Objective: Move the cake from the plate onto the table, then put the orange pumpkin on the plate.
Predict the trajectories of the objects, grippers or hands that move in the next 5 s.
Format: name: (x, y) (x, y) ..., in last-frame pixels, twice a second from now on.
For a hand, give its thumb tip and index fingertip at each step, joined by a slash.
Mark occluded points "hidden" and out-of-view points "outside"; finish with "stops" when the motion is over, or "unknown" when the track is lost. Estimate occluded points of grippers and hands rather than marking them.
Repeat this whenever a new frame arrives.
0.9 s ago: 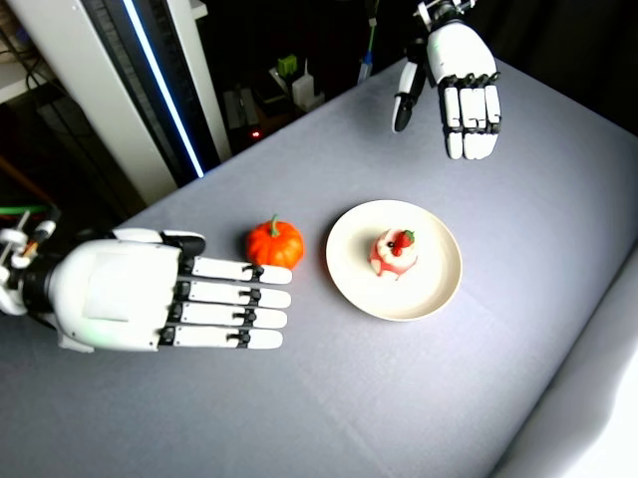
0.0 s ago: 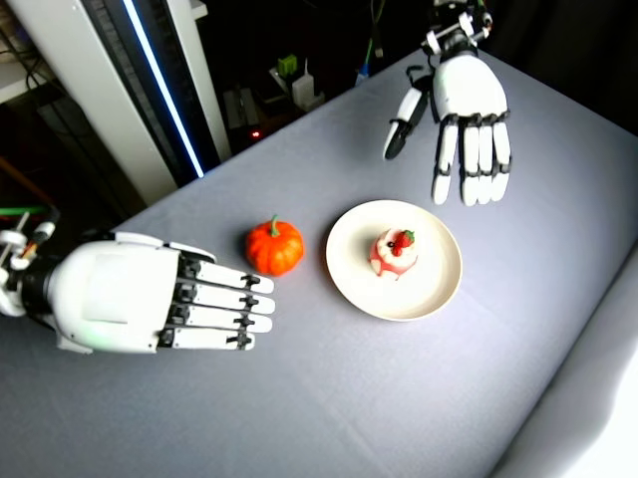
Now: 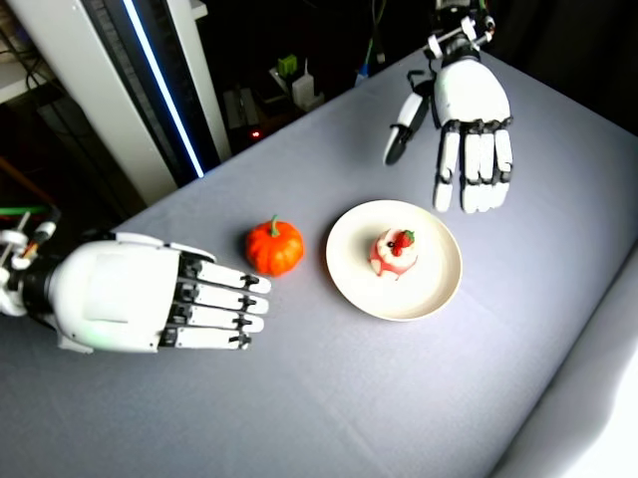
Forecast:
small strawberry cake: (394, 253) (394, 253) (394, 253) (394, 253) (393, 250) (394, 239) (420, 206) (434, 164) stops
left robot hand: (215, 260)/(270, 286) (216, 260)/(265, 283) (199, 282)/(262, 302) (200, 319)/(241, 338) (200, 328)/(234, 346) (199, 328)/(235, 348) (202, 321)/(241, 343) (204, 267)/(275, 294) (208, 229)/(288, 255) (215, 227)/(293, 239) (252, 223)/(307, 230)
right robot hand: (388, 164)/(442, 211) (384, 198)/(434, 251) (384, 207)/(425, 260) (376, 212)/(415, 267) (367, 220)/(396, 272) (374, 226)/(396, 257) (398, 200)/(423, 227) (412, 159)/(436, 185) (404, 159)/(431, 183) (387, 145)/(449, 179) (385, 120)/(462, 132)

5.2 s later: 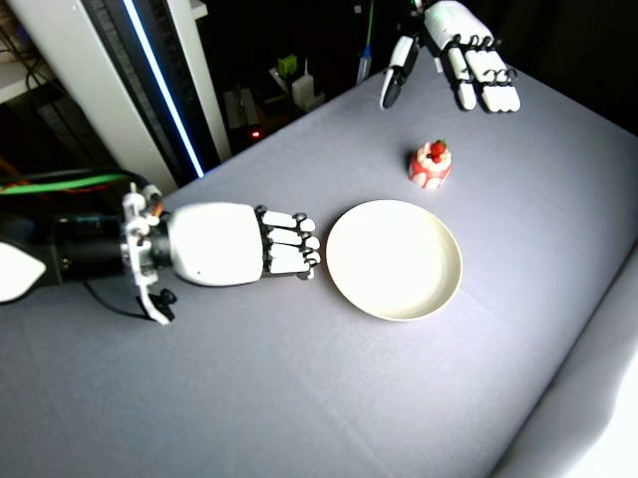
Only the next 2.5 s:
left robot hand: (271, 221)/(314, 226) (279, 223)/(321, 230) (288, 225)/(329, 233) (310, 227)/(349, 235) (389, 225)/(418, 230) (399, 214)/(450, 219)

